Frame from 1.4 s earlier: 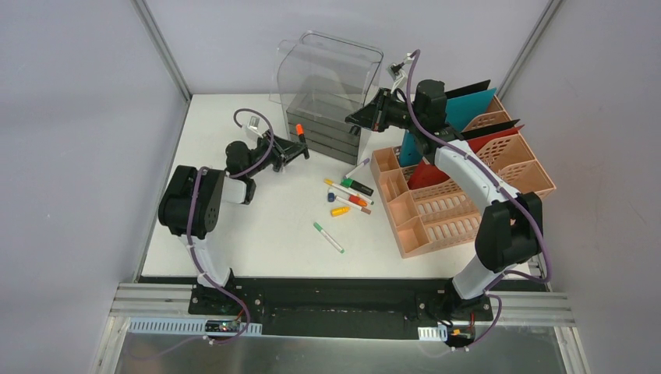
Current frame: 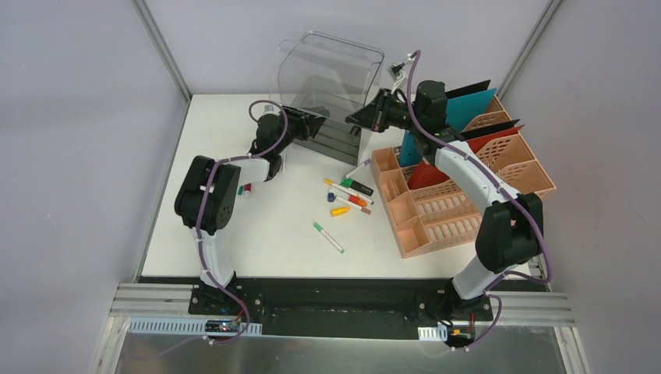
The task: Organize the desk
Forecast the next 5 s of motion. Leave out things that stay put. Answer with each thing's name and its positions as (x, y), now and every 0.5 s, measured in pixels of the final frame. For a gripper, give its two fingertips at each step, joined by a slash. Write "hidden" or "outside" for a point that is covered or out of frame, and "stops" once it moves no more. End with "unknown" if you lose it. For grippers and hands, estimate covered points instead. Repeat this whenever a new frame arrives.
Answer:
robot's left gripper: (324, 116)/(323, 107) (324, 116)/(323, 107) (316, 141)/(318, 134) (283, 160)/(298, 151) (297, 184)/(312, 180) (320, 190)/(336, 192) (330, 175)/(345, 183) (346, 185)/(357, 197) (361, 174)/(370, 185) (360, 174)/(368, 182) (358, 178)/(365, 183)

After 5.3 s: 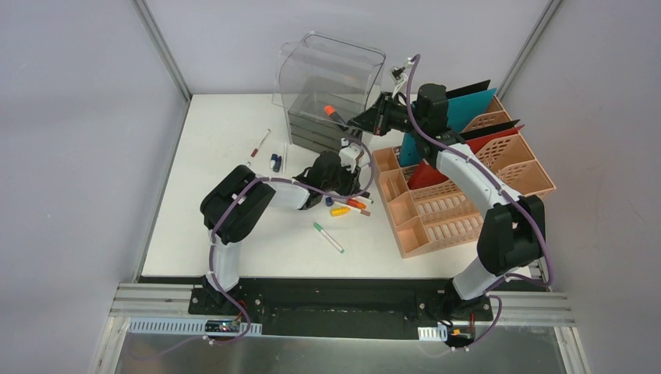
green-capped black highlighter: (355, 190) (348, 195) (344, 198) stops
green-capped white marker: (355, 197) (350, 201) (346, 204) (346, 204) (345, 206) stops
brown-capped white marker: (352, 208) (350, 214) (349, 218) stops
small blue and white bottle: (328, 199) (325, 203) (323, 206) (323, 206) (322, 209) (320, 213) stops
robot's left gripper: (353, 181)/(360, 185) (332, 185)/(342, 189) (332, 186)/(342, 193) (335, 182)/(342, 192) (341, 181)/(347, 192) (342, 185)/(347, 196) (343, 178)/(348, 189) (340, 189)/(344, 200) (343, 189)/(346, 199) (340, 192)/(344, 202) (339, 196)/(341, 203)

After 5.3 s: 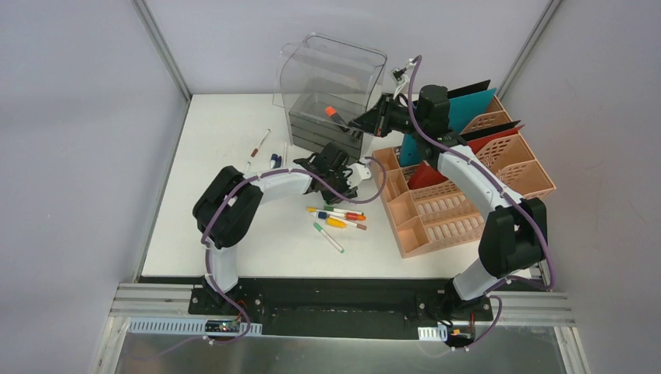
green-capped black highlighter: (340, 195) (331, 188) (316, 170) (317, 148) (322, 121) hidden hidden hidden (317, 122) stops
clear organizer lid: (326, 85) (326, 85) (326, 85) (326, 85) (326, 85) (326, 85) (326, 87) (326, 88) (327, 92) (328, 104) (328, 104)
robot's left gripper: (339, 195)/(341, 200) (330, 189)/(334, 193) (314, 168)/(318, 168) (318, 149)/(318, 145) (326, 120)/(325, 115) (327, 114)/(323, 104) (326, 121)/(324, 112) (308, 151)/(311, 145) (281, 172)/(288, 168) (256, 166)/(275, 165) (281, 180)/(292, 175)
robot's right gripper: (349, 123)/(350, 123) (350, 123)/(350, 123) (350, 123)/(350, 123) (350, 124)/(350, 123) (350, 124)/(350, 124) (350, 124)/(350, 124) (350, 124)/(350, 124) (350, 124)/(350, 124) (351, 131)/(355, 130) (359, 155)/(374, 146) (368, 185)/(376, 167)

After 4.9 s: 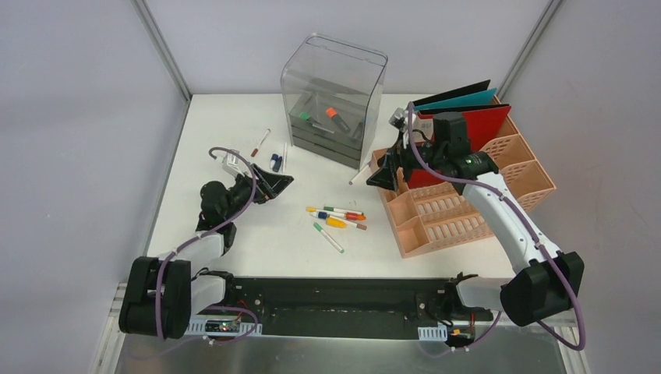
robot's left gripper: (280, 180)/(291, 176) (298, 176)/(306, 170) (314, 156)/(318, 149) (320, 144)/(322, 140) (320, 140)/(321, 138) (318, 147)/(318, 147) (314, 157)/(315, 154) (318, 139)/(321, 135) (320, 138)/(322, 134) (320, 136)/(320, 135) (315, 145)/(315, 145)
robot's right gripper: (367, 181)/(377, 163) (380, 208)/(386, 181) (383, 210)/(389, 183) stops

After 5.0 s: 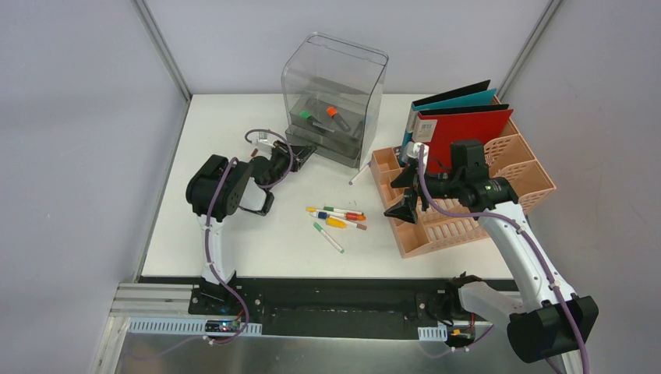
small dark blue stick: hidden hidden hidden (278, 164) (278, 164) hidden hidden hidden hidden (283, 157) (300, 142)
robot's left gripper: (314, 146)/(314, 146) (299, 160)/(302, 156) (278, 165)/(288, 160) (270, 164)/(278, 161) (271, 161)/(280, 159) (275, 162)/(282, 161) (277, 168)/(281, 167) (271, 179)/(275, 179) (266, 179)/(270, 178) (283, 163)/(286, 162) (302, 146)/(304, 145)

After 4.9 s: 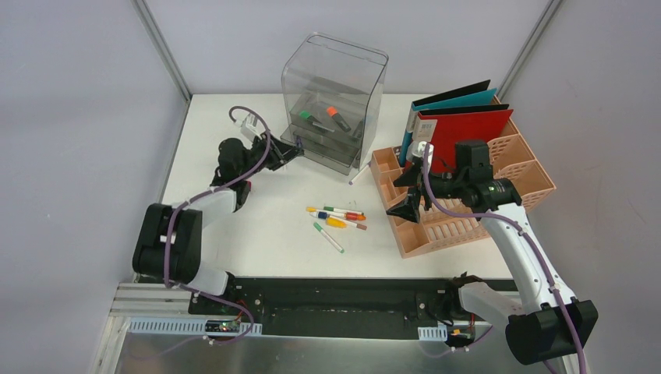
small dark blue stick: (299, 144) (306, 134) (318, 137) stops
robot's left gripper: (300, 149)/(302, 148) (306, 135)/(308, 132) (300, 137)/(308, 126) (276, 155)/(292, 152) (257, 185)/(279, 179) (262, 192)/(282, 186) (252, 185)/(276, 187) stops
robot's right gripper: (387, 211)/(393, 184) (387, 210)/(393, 184) (387, 210)/(393, 184) (388, 211)/(394, 184) (385, 215)/(389, 186) (365, 235)/(365, 208) (348, 221)/(351, 201) (365, 217)/(361, 201) (360, 220)/(357, 208) (359, 220)/(357, 212) (357, 213)/(357, 211)

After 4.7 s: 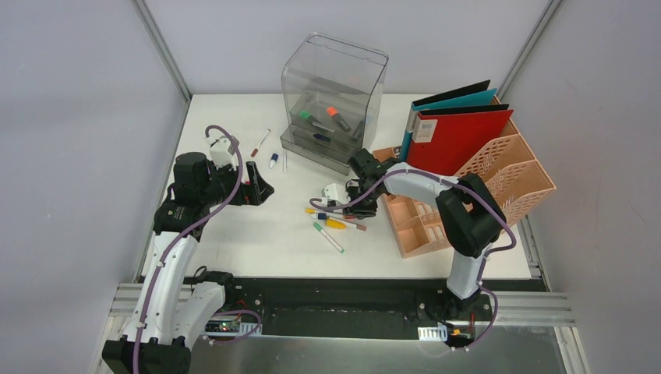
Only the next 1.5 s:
small red-orange stick: (352, 216) (347, 202) (342, 188) (339, 179)
robot's right gripper: (358, 218)/(357, 210) (357, 213)/(357, 211) (355, 207)/(355, 205) (342, 162)/(343, 159)

